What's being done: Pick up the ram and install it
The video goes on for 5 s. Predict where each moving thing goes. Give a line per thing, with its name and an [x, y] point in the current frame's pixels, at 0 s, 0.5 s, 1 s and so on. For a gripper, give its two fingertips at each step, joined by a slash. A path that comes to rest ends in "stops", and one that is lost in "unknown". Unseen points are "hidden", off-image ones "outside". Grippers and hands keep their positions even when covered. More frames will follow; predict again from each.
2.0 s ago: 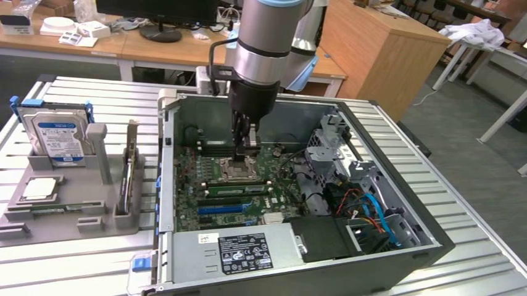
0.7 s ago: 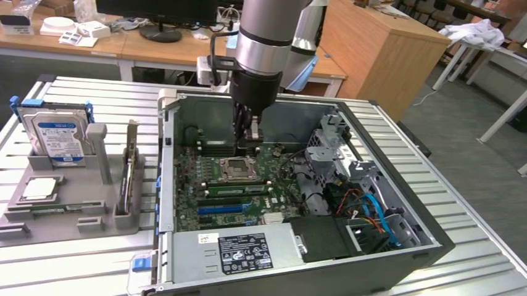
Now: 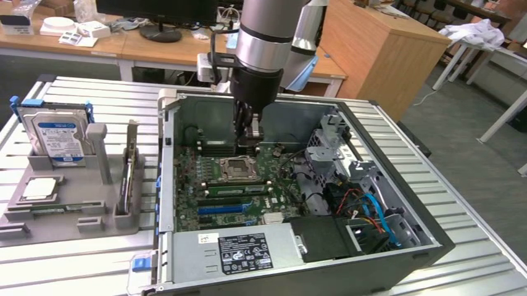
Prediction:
gripper: [238, 152]/[238, 153] [239, 151]/[239, 152] [239, 151]/[239, 151] [239, 149]/[239, 149] [240, 147]/[240, 148] [240, 147]/[240, 147] [240, 147]/[240, 147] [243, 147]/[243, 147] [248, 147]/[248, 147] [251, 147]/[251, 147] [254, 147]/[254, 147]

